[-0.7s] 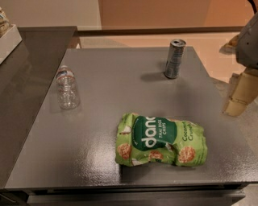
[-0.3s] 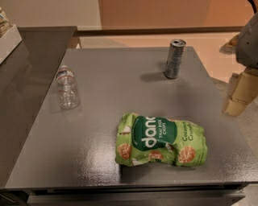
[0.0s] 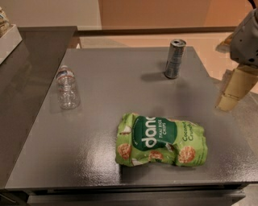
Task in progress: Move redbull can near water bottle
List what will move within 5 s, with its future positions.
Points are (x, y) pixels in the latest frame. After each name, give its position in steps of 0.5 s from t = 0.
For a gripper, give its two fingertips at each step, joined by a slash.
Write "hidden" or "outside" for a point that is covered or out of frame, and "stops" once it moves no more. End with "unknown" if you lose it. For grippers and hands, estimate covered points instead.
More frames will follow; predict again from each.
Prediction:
silver and blue Red Bull can: (175, 59) (175, 59) (175, 59) (175, 59) (175, 59) (175, 59) (175, 59) (175, 59) (175, 58) (167, 56) (152, 54)
robot gripper: (220, 111)/(218, 48) (206, 98)/(215, 43) (196, 85)/(211, 40) (186, 73)/(207, 38) (178, 65)/(199, 38) (171, 62)/(189, 40) (167, 61)/(180, 42) (166, 59)/(175, 44) (168, 56)/(173, 48) (160, 54)/(165, 45) (146, 53)/(150, 44)

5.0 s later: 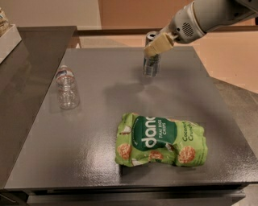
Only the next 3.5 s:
silver and blue Red Bull can: (152, 54) (130, 60) (113, 67) (98, 73) (91, 77) (89, 79) stops
robot gripper: (146, 53)/(150, 44) (123, 60)/(128, 49) (106, 66)/(110, 55) (91, 73)/(96, 61) (84, 78)/(89, 66) (81, 80)/(86, 68) (80, 84)/(86, 63) (78, 89)/(87, 59)

